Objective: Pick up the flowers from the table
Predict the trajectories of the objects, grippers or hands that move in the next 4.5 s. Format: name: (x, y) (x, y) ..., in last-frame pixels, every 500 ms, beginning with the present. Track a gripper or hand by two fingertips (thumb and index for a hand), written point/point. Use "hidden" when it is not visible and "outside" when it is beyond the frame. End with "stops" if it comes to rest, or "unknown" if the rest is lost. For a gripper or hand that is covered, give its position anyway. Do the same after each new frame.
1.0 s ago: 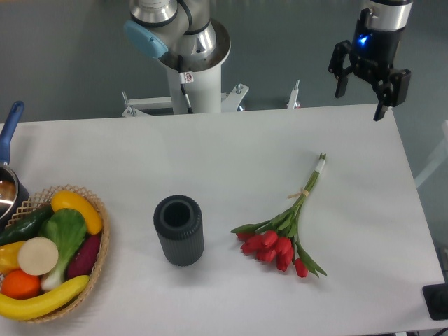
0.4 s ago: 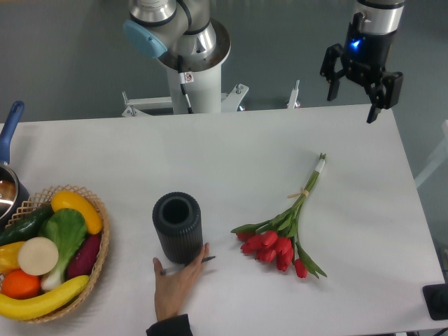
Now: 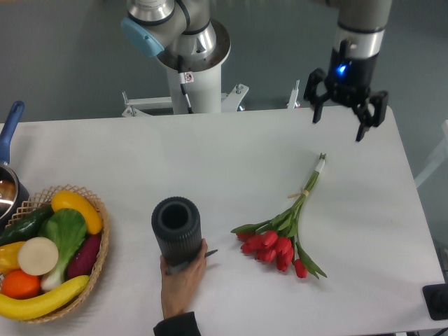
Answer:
bunch of red tulips: (284, 230) (284, 230) (284, 230) (284, 230) (284, 230) (284, 229) (281, 228) (282, 227) (285, 220) (288, 212)
dark grey ribbed vase: (177, 232) (181, 243) stops
human hand: (162, 256)/(204, 239) (162, 296)/(202, 281) outside outside outside outside outside outside outside outside
gripper: (359, 137)/(318, 122) (335, 184)/(298, 167) (320, 205)/(287, 186) (313, 217)/(281, 198) (309, 219)/(279, 200) (300, 220)/(279, 206) (296, 218)/(283, 209) (297, 218)/(288, 212) (305, 219)/(297, 214) (307, 219)/(297, 214)

